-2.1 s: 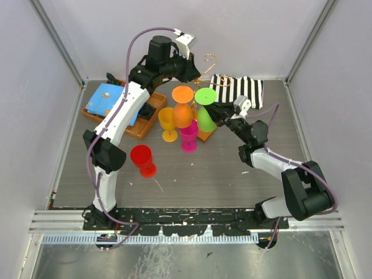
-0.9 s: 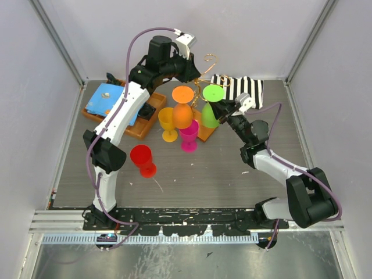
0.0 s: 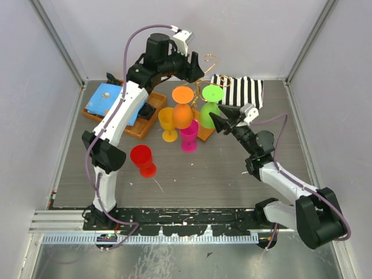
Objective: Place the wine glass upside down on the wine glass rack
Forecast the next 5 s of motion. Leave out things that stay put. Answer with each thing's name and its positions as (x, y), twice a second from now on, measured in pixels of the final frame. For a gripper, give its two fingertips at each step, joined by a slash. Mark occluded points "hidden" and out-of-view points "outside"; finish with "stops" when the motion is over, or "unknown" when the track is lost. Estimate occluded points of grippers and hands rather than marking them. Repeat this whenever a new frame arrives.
red wine glass: (143, 160) (143, 160) (143, 160) (143, 160) (143, 160) (143, 160) (143, 160) (139, 158) (145, 146) (159, 139) (181, 147)
robot's left gripper: (192, 68)/(203, 74) (182, 58)/(197, 65) (153, 72)/(172, 78) (127, 103)/(147, 107) (115, 148)/(130, 147) (125, 157)/(134, 157) (131, 155)/(132, 154) (126, 154)/(126, 154) (129, 143)/(129, 143) (141, 134)/(141, 134) (168, 141)/(168, 141)
robot's right gripper: (211, 112)/(219, 106) (220, 116)/(233, 112) (217, 125)/(237, 124) (225, 129)/(246, 127) (226, 135)/(247, 132) (225, 137)/(246, 134) (225, 137)/(246, 135) (226, 137)/(246, 135) (226, 131)/(247, 129) (218, 138)/(231, 140) (201, 144)/(211, 146)

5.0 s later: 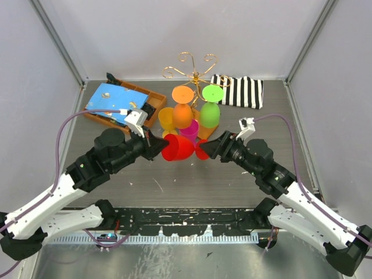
red wine glass: (183, 148) (181, 145) (180, 142) (183, 140) (199, 138) (207, 152) (201, 160) (193, 149) (187, 143) (186, 145) (185, 145)
robot's left gripper: (168, 141)/(168, 141) (166, 138)/(166, 138) (164, 137)/(164, 137) (156, 135)/(169, 140) (145, 135)/(159, 143) (143, 132)/(158, 146) (163, 134)/(174, 149) (176, 126)/(184, 140) (194, 127)/(197, 135) (197, 129)/(199, 133) (200, 128)/(202, 133)
robot's right gripper: (201, 144)/(211, 146) (204, 143)/(209, 144) (202, 143)/(203, 143) (207, 141)/(207, 141) (226, 137)/(227, 137) (233, 138)/(234, 138) (224, 141)/(225, 140) (209, 127)/(210, 126) (204, 122)/(205, 121) (202, 125)/(203, 123) (201, 124)/(202, 123)

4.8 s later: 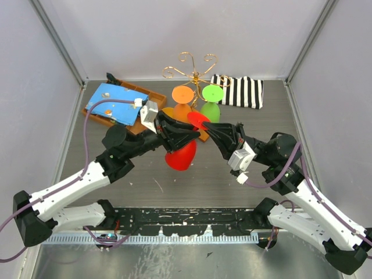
red wine glass: (185, 145) (184, 146) (185, 147) (182, 149) (173, 151) (161, 152) (159, 152) (156, 153) (153, 157) (151, 159) (151, 160)
robot's left gripper: (199, 128)/(201, 133) (201, 130)/(201, 130) (201, 130)/(201, 130) (200, 131)/(200, 131) (188, 135)/(188, 135) (175, 135)/(175, 135) (173, 134)/(173, 134) (170, 136)/(170, 136) (165, 140)/(165, 140) stops
robot's right gripper: (201, 124)/(202, 123) (201, 125)/(202, 124) (201, 126)/(203, 122) (201, 129)/(206, 119) (216, 133)/(225, 121) (219, 131)/(240, 121) (225, 133)/(248, 127) (205, 85)/(228, 80) (194, 71)/(213, 67) (189, 75)/(204, 70) (189, 74)/(200, 71)

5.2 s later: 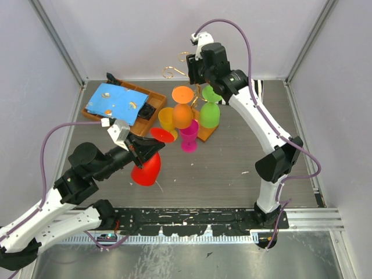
red wine glass: (151, 160) (150, 157) (147, 144) (144, 123) (148, 108) (154, 103) (158, 101) (160, 101) (162, 101) (163, 101) (164, 98)
robot's left gripper: (164, 142)/(164, 142) (163, 141)/(163, 141) (160, 129)/(160, 129) (149, 99)/(149, 99) (155, 87)/(155, 87) (161, 86)/(161, 86) (162, 82)/(162, 82) (165, 83)/(165, 83) (170, 85)/(170, 85) (171, 86)/(171, 86) (170, 82)/(170, 82)

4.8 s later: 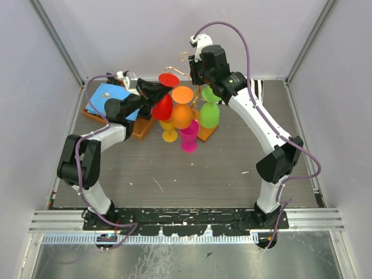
red wine glass: (164, 99) (165, 97) (166, 94) (167, 93) (169, 91) (168, 88) (167, 85) (162, 85) (160, 87) (159, 89) (162, 90)
robot's left gripper: (170, 84)/(170, 84) (170, 83)/(170, 83) (172, 80)/(172, 80) (174, 79)/(174, 79) (175, 77)/(175, 77) (175, 74)/(175, 74) (172, 70)/(172, 70) (165, 68)/(165, 68) (163, 70)/(163, 70) (165, 75)/(165, 75) (167, 77)/(167, 77)

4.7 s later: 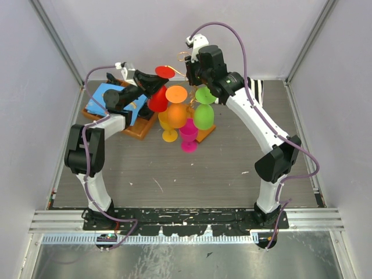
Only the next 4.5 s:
robot's left gripper: (167, 77)/(167, 77) (167, 76)/(168, 78) (166, 75)/(169, 79) (161, 75)/(164, 80) (153, 78)/(158, 83) (137, 97)/(143, 99) (125, 112)/(135, 109) (117, 122)/(132, 116) (109, 138)/(127, 131) (117, 134)/(133, 125)
robot's right gripper: (189, 75)/(194, 73) (189, 75)/(194, 73) (189, 75)/(194, 73) (189, 75)/(194, 73) (189, 75)/(194, 73) (189, 75)/(194, 73) (190, 65)/(198, 62) (202, 69)/(211, 66) (219, 93)/(229, 90) (221, 102)/(232, 100)

